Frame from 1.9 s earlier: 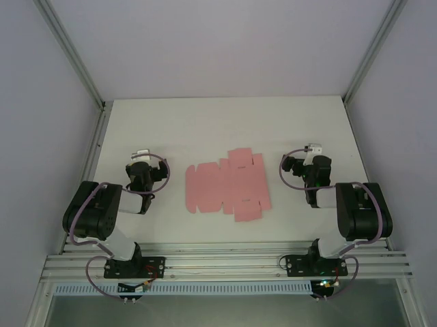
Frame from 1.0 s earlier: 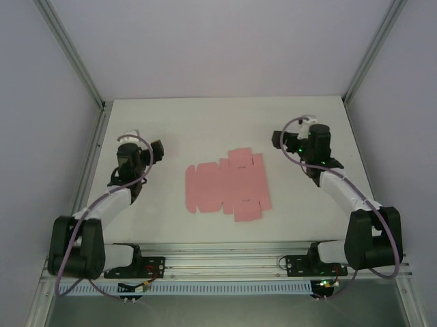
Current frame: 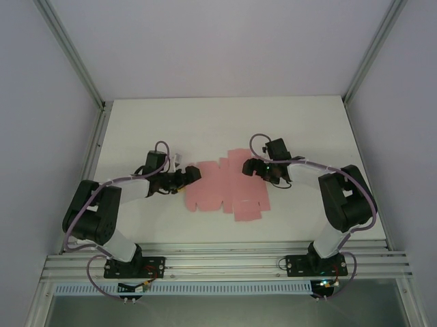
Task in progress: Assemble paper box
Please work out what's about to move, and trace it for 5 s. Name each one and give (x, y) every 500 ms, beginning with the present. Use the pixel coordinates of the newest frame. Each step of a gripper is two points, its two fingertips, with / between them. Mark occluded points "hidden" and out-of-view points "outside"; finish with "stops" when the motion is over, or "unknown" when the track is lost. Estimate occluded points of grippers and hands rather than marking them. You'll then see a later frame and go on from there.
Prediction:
pink paper box: (228, 185) (228, 180) (227, 176) (226, 172) (225, 164) (227, 168) (230, 175) (232, 183) (233, 187) (230, 186) (223, 178)
robot's left gripper: (189, 181)/(202, 175) (201, 174)/(201, 174) (199, 168)/(199, 168) (197, 168)/(197, 168) (188, 168)/(191, 169) (145, 155)/(168, 151) (171, 144)/(191, 149) (200, 146)/(209, 156) (212, 151)/(215, 155) (215, 150)/(215, 150) (221, 145)/(221, 145)
robot's right gripper: (247, 170)/(265, 175) (248, 168)/(266, 175) (264, 177)/(278, 182) (259, 181)/(265, 182) (264, 175)/(264, 175) (265, 160)/(265, 160) (259, 158)/(259, 158) (251, 153)/(251, 153) (251, 157)/(251, 157) (248, 156)/(248, 156) (245, 158)/(245, 158)

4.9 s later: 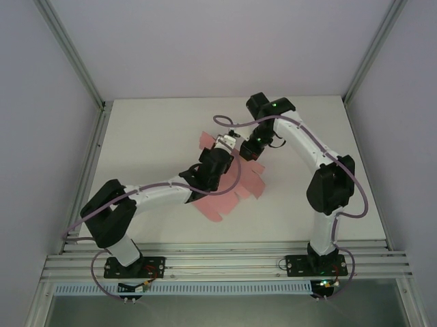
pink paper box: (224, 178) (221, 178) (217, 179) (215, 180) (215, 180) (217, 181) (224, 186) (227, 183) (226, 178) (221, 174) (223, 183)
robot's left gripper: (221, 144)/(221, 144) (210, 144)/(227, 151) (153, 152)/(177, 153) (181, 165)/(191, 166) (184, 162)/(189, 164) (200, 165)/(200, 165) (213, 177)/(213, 177) (198, 159)/(217, 175) (154, 155)/(182, 161) (146, 161)/(171, 158) (148, 163)/(169, 156)
robot's right gripper: (245, 157)/(245, 157) (244, 154)/(244, 154) (243, 155)/(243, 155) (243, 156)/(243, 156) (241, 157)/(241, 157) (243, 155)/(243, 155) (243, 163)/(243, 163) (247, 153)/(247, 153) (241, 152)/(241, 152) (236, 148)/(236, 148) (235, 155)/(235, 155)

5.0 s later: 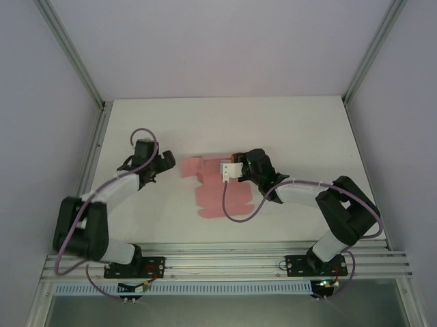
pink paper box: (223, 183) (225, 182) (226, 181) (227, 180) (228, 182) (229, 182) (231, 181) (231, 179) (236, 179) (234, 181) (233, 182)
robot's left gripper: (148, 163)/(169, 156) (181, 160)/(194, 160) (196, 167)/(203, 169) (203, 166)/(208, 168) (199, 176)/(206, 179) (206, 169)/(211, 172) (210, 164)/(216, 168) (214, 162)/(214, 162) (215, 161)/(215, 161) (213, 160)/(213, 160) (207, 167)/(215, 168)
robot's right gripper: (235, 155)/(235, 155) (235, 155)/(235, 155) (236, 153)/(236, 153) (237, 156)/(237, 156) (237, 164)/(237, 164) (238, 165)/(238, 165) (240, 164)/(240, 164) (242, 164)/(242, 164) (245, 165)/(245, 165) (245, 165)/(245, 165) (241, 168)/(241, 168)

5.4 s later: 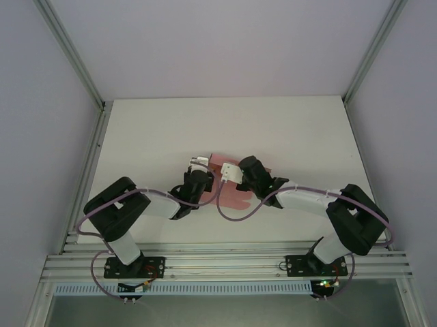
pink paper box: (231, 181) (231, 181) (232, 181) (228, 175) (221, 164) (223, 159) (229, 169) (236, 179) (239, 179) (238, 176) (228, 175)
robot's left gripper: (199, 165)/(210, 167) (207, 162)/(216, 165) (211, 158)/(212, 158) (197, 158)/(198, 158) (199, 157)/(200, 157) (202, 144)/(203, 144) (224, 144)/(224, 145) (233, 152)/(233, 152) (228, 149)/(229, 150) (216, 147)/(217, 147) (207, 148)/(208, 149)
robot's right gripper: (240, 168)/(240, 168) (240, 167)/(240, 167) (240, 166)/(240, 166) (244, 175)/(244, 175) (253, 162)/(261, 154) (291, 139)/(319, 140) (262, 137)/(282, 138) (238, 144)/(251, 138) (235, 146)/(246, 141) (267, 128)/(292, 125) (264, 158)/(273, 139)

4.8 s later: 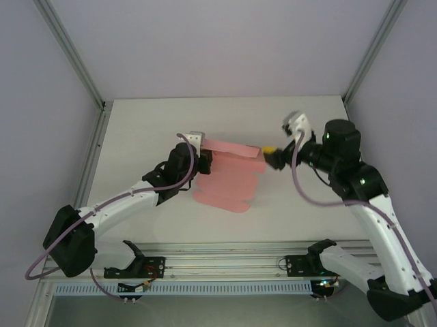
pink paper box: (231, 174) (227, 179) (228, 187) (228, 189) (226, 185) (220, 166) (219, 155) (220, 155) (218, 155) (218, 157) (219, 159)
robot's left gripper: (209, 149)/(210, 149) (206, 157)/(207, 157) (208, 161)/(209, 162) (212, 166)/(213, 167) (210, 164)/(211, 165) (192, 148)/(193, 148) (194, 139)/(195, 139) (196, 139)/(197, 139) (195, 139)/(196, 139) stops
robot's right gripper: (267, 144)/(287, 127) (257, 140)/(260, 121) (253, 165)/(250, 148) (243, 174)/(240, 163) (238, 164)/(239, 151) (261, 138)/(289, 121) (261, 145)/(276, 152) (245, 134)/(251, 137) (238, 138)/(245, 140) (239, 142)/(248, 143) (225, 141)/(237, 140)

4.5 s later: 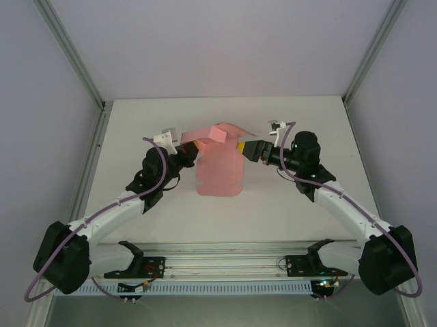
pink paper box: (218, 157) (219, 159) (219, 162) (220, 164) (218, 168) (217, 172) (213, 174) (211, 170) (211, 162) (213, 158) (216, 158)
robot's left gripper: (195, 141)/(196, 141) (194, 142)/(194, 142) (196, 143)/(196, 143) (199, 146)/(200, 146) (204, 153)/(205, 153) (204, 151)/(205, 151) (202, 151)/(203, 151) (195, 150)/(196, 150) (186, 143)/(187, 143) (184, 142)/(185, 142) (188, 142)/(189, 141)
robot's right gripper: (240, 142)/(248, 143) (225, 141)/(237, 140) (235, 146)/(254, 143) (266, 150)/(290, 141) (267, 139)/(282, 127) (245, 159)/(250, 147) (229, 161)/(234, 150) (227, 156)/(236, 146) (247, 151)/(267, 143) (238, 157)/(242, 157) (245, 157)/(245, 157)

